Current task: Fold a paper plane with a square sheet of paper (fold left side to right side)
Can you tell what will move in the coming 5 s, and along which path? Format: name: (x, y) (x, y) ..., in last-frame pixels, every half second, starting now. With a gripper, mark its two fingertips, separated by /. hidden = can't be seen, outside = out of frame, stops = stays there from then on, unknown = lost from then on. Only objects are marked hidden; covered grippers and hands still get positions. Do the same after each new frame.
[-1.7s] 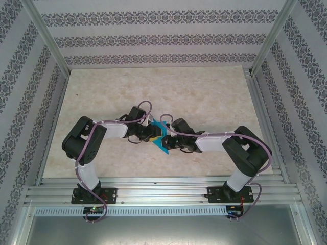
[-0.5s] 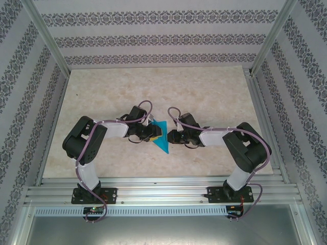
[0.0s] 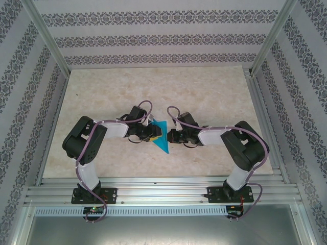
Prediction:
robot's right gripper: (167, 138)/(168, 138) (167, 138)/(167, 138) (167, 138)/(168, 138) (165, 132)/(168, 133) (166, 131)/(168, 132) (167, 132)/(167, 132) stops

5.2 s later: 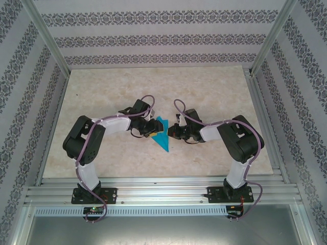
robot's left gripper: (157, 134)/(163, 131) (161, 131)/(164, 129) (163, 133)/(165, 132) stops
robot's right gripper: (167, 134)/(167, 134) (167, 134)/(167, 134) (167, 134)/(167, 134) (166, 134)/(167, 134) (163, 135)/(165, 135) (162, 142)/(164, 143) (164, 145)/(166, 146) (166, 146)/(167, 147) (167, 147)/(168, 147) (162, 148)/(163, 148) (164, 149)/(165, 149)

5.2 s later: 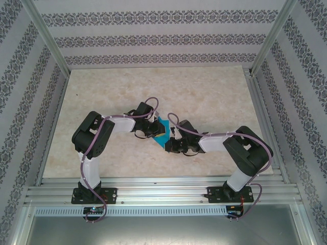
robot's left gripper: (163, 134)/(165, 133) (163, 135)/(165, 134) (160, 128)/(164, 125) (158, 137)/(161, 136) (165, 141)/(167, 140) (165, 138)/(167, 137) (166, 138)/(168, 137) (166, 138)/(168, 137) (165, 138)/(167, 137) (160, 131)/(163, 129) (154, 120)/(157, 118)

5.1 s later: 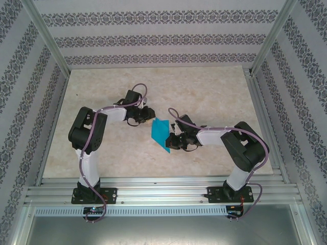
robot's left gripper: (152, 118)/(155, 117) (159, 125)/(161, 124) (166, 134)/(167, 134) (163, 131)/(166, 130) (162, 129)/(165, 129) (159, 122)/(162, 122) (155, 114)/(158, 113) (136, 104)/(142, 102) (144, 131)/(149, 129) (153, 129)/(158, 126) (159, 128)/(164, 125)
robot's right gripper: (166, 147)/(166, 147) (166, 147)/(166, 147) (166, 147)/(166, 147) (166, 147)/(166, 147) (166, 147)/(166, 147) (166, 146)/(166, 146) (165, 145)/(166, 145) (167, 136)/(171, 137) (168, 129)/(173, 130) (168, 132)/(168, 132) (169, 133)/(170, 133)

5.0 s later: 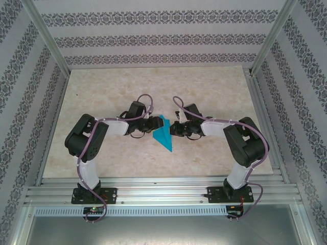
blue folded paper: (162, 132) (162, 132) (164, 125) (167, 109) (169, 101) (169, 102) (168, 105) (167, 112) (165, 120) (167, 130) (165, 134)
robot's left gripper: (159, 128)/(164, 125) (162, 125)/(165, 123) (164, 122)/(164, 122) (167, 97)/(167, 97) (169, 95)/(169, 95) (169, 94)/(169, 94) (168, 96)/(168, 96) (151, 97)/(156, 97) (107, 109)/(118, 104) (108, 119)/(118, 115) (141, 128)/(149, 124)
robot's right gripper: (169, 133)/(170, 133) (168, 132)/(169, 132) (175, 125)/(181, 127) (178, 123)/(186, 122) (168, 124)/(172, 123) (169, 121)/(170, 121) (171, 121)/(171, 121) (172, 125)/(172, 125) (174, 133)/(174, 133) (166, 146)/(171, 139) (174, 133)/(188, 127)

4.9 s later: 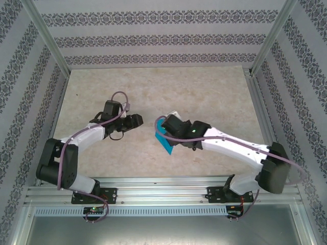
robot's left gripper: (135, 125)/(142, 122) (158, 125)/(162, 124) (160, 126)/(160, 126) (163, 125)/(163, 125) (162, 125)/(163, 125) (147, 118)/(154, 119) (151, 144)/(158, 148) (158, 148)/(166, 154) (157, 144)/(164, 150) (159, 147)/(161, 148) (160, 143)/(161, 143)
robot's right gripper: (170, 136)/(183, 129) (182, 129)/(193, 129) (174, 131)/(181, 132) (172, 129)/(176, 130) (173, 131)/(174, 131) (175, 132)/(175, 132) (170, 130)/(170, 130) (168, 133)/(168, 133) (168, 134)/(168, 134) (167, 133)/(168, 134) (175, 124)/(180, 127)

